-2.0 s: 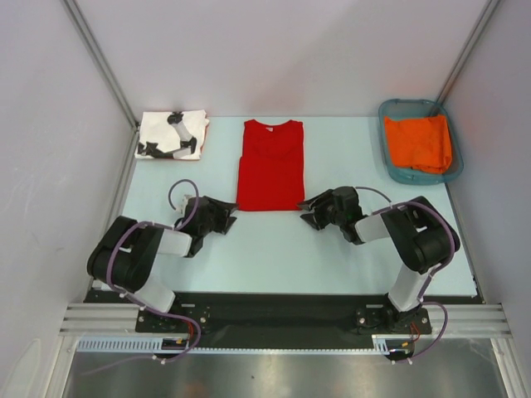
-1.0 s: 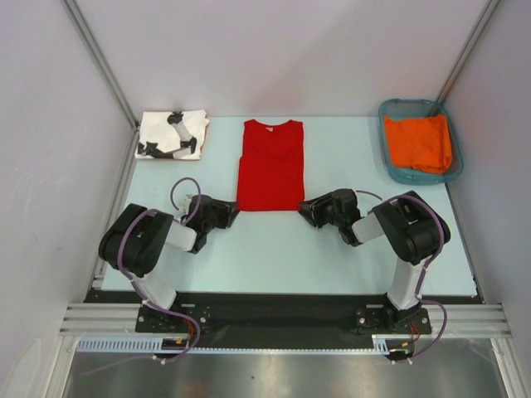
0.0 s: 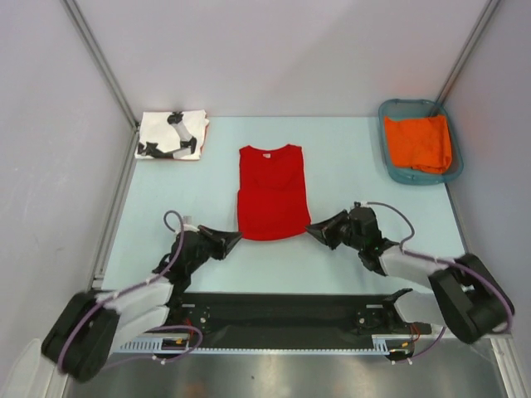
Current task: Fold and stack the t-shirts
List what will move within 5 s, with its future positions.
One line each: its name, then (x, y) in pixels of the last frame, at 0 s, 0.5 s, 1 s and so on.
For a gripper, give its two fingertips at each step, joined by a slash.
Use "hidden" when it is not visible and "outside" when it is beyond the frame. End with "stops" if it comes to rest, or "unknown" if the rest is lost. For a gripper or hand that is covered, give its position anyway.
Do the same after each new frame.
robot's left gripper: (241, 232)/(241, 232) (236, 245)/(236, 245) (239, 206)/(239, 206) (238, 165)/(238, 165) (241, 157)/(241, 157) (238, 144)/(242, 140) (272, 183)/(274, 181) (252, 192)/(254, 190) (252, 176)/(254, 174) (249, 209)/(252, 207) (227, 206)/(232, 202)
robot's right gripper: (306, 227)/(306, 227) (311, 255)/(311, 255) (318, 199)/(318, 199) (305, 159)/(305, 159) (303, 156)/(303, 156) (303, 147)/(307, 155) (282, 159)/(282, 160) (291, 160)/(292, 160) (298, 149)/(299, 150) (289, 170)/(289, 172) (304, 163)/(313, 165)

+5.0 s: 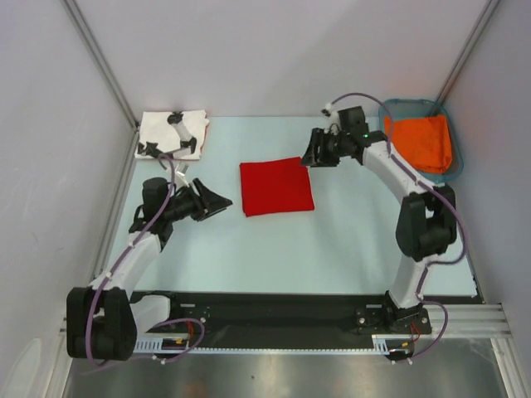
red t-shirt: (276, 187) (276, 187) (276, 187) (276, 187) (278, 180) (278, 176) stops
robot's left gripper: (225, 206)/(231, 202) (201, 210)/(207, 199) (192, 212)/(198, 198) (194, 204)/(202, 186) (226, 192)/(234, 176) (244, 187)/(252, 170) (246, 193)/(254, 174) (252, 187)/(258, 169) (248, 186)/(253, 168) (246, 184)/(253, 162) (251, 193)/(259, 170)
robot's right gripper: (300, 165)/(310, 166) (278, 231)/(282, 210) (258, 223)/(255, 207) (255, 211)/(255, 211) (262, 200)/(262, 200) (268, 190)/(268, 190) (270, 186)/(270, 186) stops

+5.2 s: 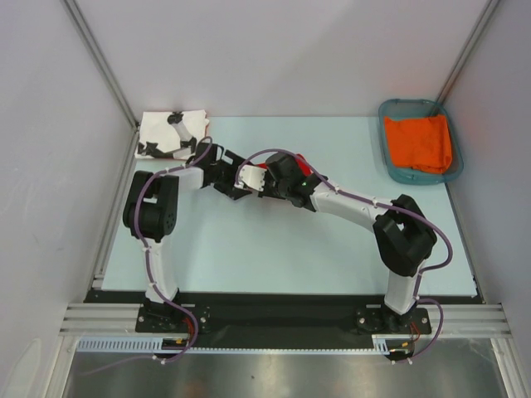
red t-shirt: (278, 173) (280, 177) (282, 182) (245, 169) (191, 126) (186, 121) (187, 117) (192, 118) (188, 122) (181, 123) (176, 121)
robot's left gripper: (251, 192)/(258, 169) (256, 185)/(259, 171) (261, 170)/(261, 170) (237, 154)/(237, 154) (192, 111)/(192, 111) (180, 104)/(180, 104) (181, 100)/(181, 100) (185, 98)/(185, 98) (179, 108)/(179, 108) (168, 105)/(168, 105) (162, 102)/(162, 102)
robot's right gripper: (272, 184)/(272, 184) (271, 183)/(271, 183) (271, 203)/(277, 190) (307, 218)/(318, 207) (301, 222)/(311, 211) (293, 220)/(303, 209) (291, 221)/(300, 211) (289, 220)/(299, 210) (284, 216)/(294, 207) (277, 211)/(286, 202) (269, 208)/(278, 200)

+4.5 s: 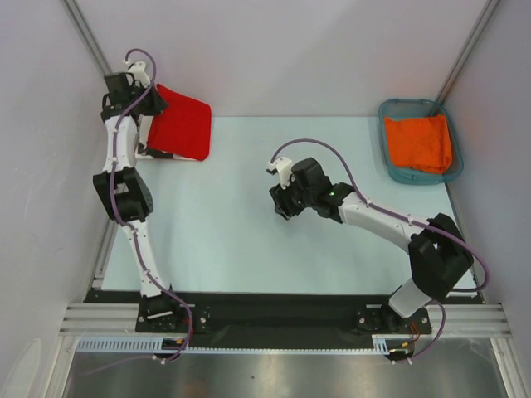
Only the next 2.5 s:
red t-shirt: (180, 124) (176, 121) (172, 125) (172, 130) stops
robot's left gripper: (167, 105)/(167, 105) (162, 102)/(162, 102) (152, 107)/(155, 107) (140, 93)/(167, 93) (224, 179)/(242, 178) (225, 228)/(220, 233)
robot's right gripper: (276, 210)/(285, 202) (269, 208)/(278, 200) (267, 209)/(276, 201) (279, 211)/(290, 205) (322, 222)/(335, 230) (335, 225)/(336, 239)

